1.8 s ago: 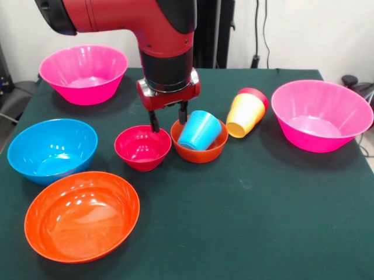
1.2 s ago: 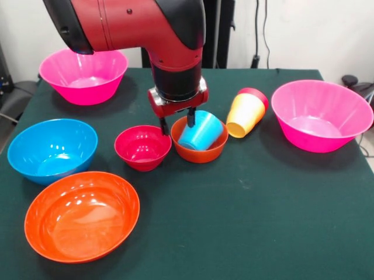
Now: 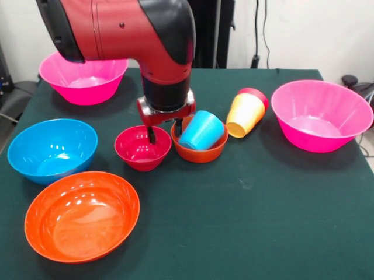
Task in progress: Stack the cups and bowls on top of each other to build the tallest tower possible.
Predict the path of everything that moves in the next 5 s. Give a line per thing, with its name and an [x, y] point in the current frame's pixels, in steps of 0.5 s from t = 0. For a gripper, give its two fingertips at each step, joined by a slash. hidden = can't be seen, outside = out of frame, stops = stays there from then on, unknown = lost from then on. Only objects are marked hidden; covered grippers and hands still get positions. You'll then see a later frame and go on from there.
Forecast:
small red bowl: [143, 148] [143, 148] [137, 148] [134, 149] [128, 142] [117, 128] [114, 118] [92, 97] [72, 65] [83, 69] [89, 69]
small orange bowl: [199, 139] [202, 139] [192, 143] [188, 145] [185, 140] [181, 130] [181, 123] [165, 103] [141, 64] [151, 65] [156, 63]
light blue cup: [202, 132] [205, 132] [191, 136] [190, 137] [188, 131] [185, 119] [186, 110] [171, 88] [146, 49] [153, 48] [156, 46]
gripper: [178, 135]/[159, 140] [181, 147]/[163, 152] [168, 145]/[164, 147] [164, 144]/[164, 144] [158, 138]/[158, 138] [151, 123]/[151, 123] [150, 114]/[150, 114] [133, 93]/[133, 93] [108, 57]/[108, 57] [118, 59]/[118, 59] [127, 60]/[127, 60]

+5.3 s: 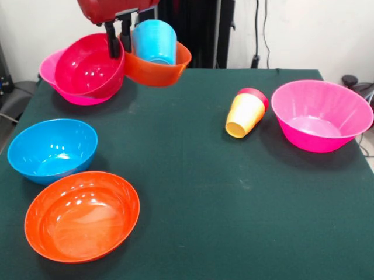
small red bowl: [90, 66] [89, 58] [90, 61] [83, 62] [64, 59] [32, 74] [31, 92] [40, 99] [35, 102] [30, 108] [40, 129]
small orange bowl: [155, 60] [150, 50] [157, 59] [154, 72] [132, 77] [95, 93] [88, 112] [89, 121] [86, 125] [80, 131] [89, 143]
light blue cup: [155, 43] [149, 33] [159, 42] [160, 60] [137, 68] [99, 85] [91, 106] [91, 117] [87, 121] [82, 127] [88, 137]
gripper: [126, 56]/[126, 56] [123, 47]/[123, 47] [125, 51]/[125, 51] [119, 59]/[119, 59] [92, 57]/[92, 57] [62, 75]/[62, 75] [63, 94]/[63, 94] [67, 102]/[67, 102] [62, 105]/[62, 105] [56, 112]/[56, 112] [57, 112]/[55, 111]

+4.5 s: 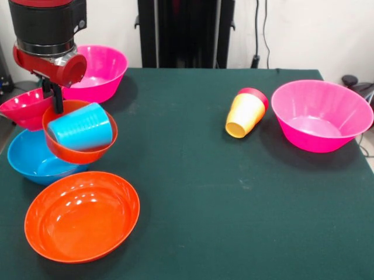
small red bowl: [29, 108] [42, 131] [50, 149] [51, 155] stops
small orange bowl: [79, 132] [90, 144] [97, 152] [100, 154] stops
light blue cup: [81, 127] [89, 138] [98, 146] [102, 149] stops
gripper: [56, 112]/[56, 112] [58, 112]/[53, 110] [65, 116]/[46, 107] [65, 116]/[46, 107] [65, 115]/[46, 106] [65, 83]/[46, 74] [96, 53]/[76, 45] [156, 56]/[133, 50] [196, 53]/[172, 49] [185, 67]/[162, 62] [158, 83]/[136, 77]

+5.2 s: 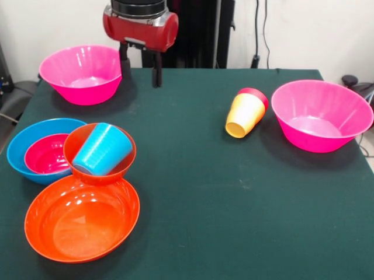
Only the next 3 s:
gripper: [154, 86]/[133, 80] [167, 83]/[146, 77] [185, 84]/[165, 79] [183, 84]/[162, 79] [174, 97]/[154, 91] [155, 95]/[134, 88] [142, 75]/[119, 66]

